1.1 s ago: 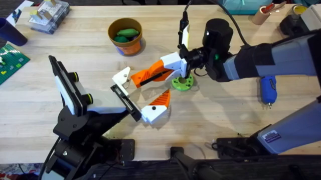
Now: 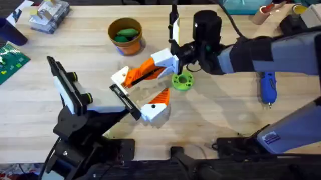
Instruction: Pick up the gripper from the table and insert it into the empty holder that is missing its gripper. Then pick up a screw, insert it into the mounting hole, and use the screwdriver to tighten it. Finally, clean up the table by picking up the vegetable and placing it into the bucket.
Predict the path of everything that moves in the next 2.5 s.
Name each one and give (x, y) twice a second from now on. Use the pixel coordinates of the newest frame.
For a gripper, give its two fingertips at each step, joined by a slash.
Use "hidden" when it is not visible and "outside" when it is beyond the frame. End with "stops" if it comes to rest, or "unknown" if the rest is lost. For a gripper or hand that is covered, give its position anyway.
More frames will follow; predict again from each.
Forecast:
orange gripper finger with black pad: (141, 75) (133, 72) stops
left gripper: (168, 87)/(128, 67) (164, 82)/(123, 66) (164, 81)/(122, 65) (164, 82)/(123, 66) stops
right gripper: (139, 71)/(144, 79) (128, 68)/(135, 76) (127, 67)/(134, 75) (125, 67)/(135, 76) (123, 67)/(135, 77) (122, 67)/(135, 78)

